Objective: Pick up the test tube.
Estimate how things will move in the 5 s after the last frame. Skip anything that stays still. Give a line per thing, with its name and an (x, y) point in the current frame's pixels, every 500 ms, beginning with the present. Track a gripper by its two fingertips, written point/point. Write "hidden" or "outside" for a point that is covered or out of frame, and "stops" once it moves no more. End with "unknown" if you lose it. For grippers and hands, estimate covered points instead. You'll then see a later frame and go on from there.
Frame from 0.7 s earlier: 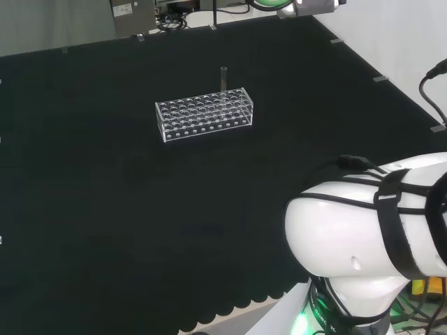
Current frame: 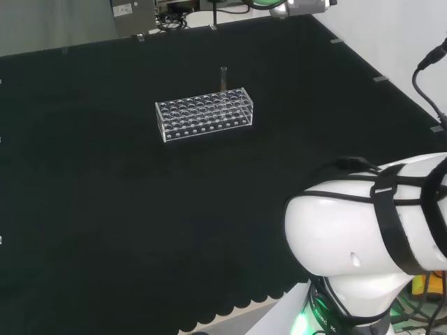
clear glass test tube: (223, 94) (223, 94) (223, 94) (223, 94) (223, 94) (223, 94) (223, 94) (223, 94) (221, 94) (220, 92) (220, 83)
robot gripper: outside outside (199, 29)/(212, 24) (202, 36)/(216, 30) (207, 49)/(222, 41) (213, 63)/(228, 52) (214, 81)/(228, 69) (212, 92)/(226, 80) (212, 96)/(225, 82) (215, 91)/(223, 84) (213, 81)/(223, 75)

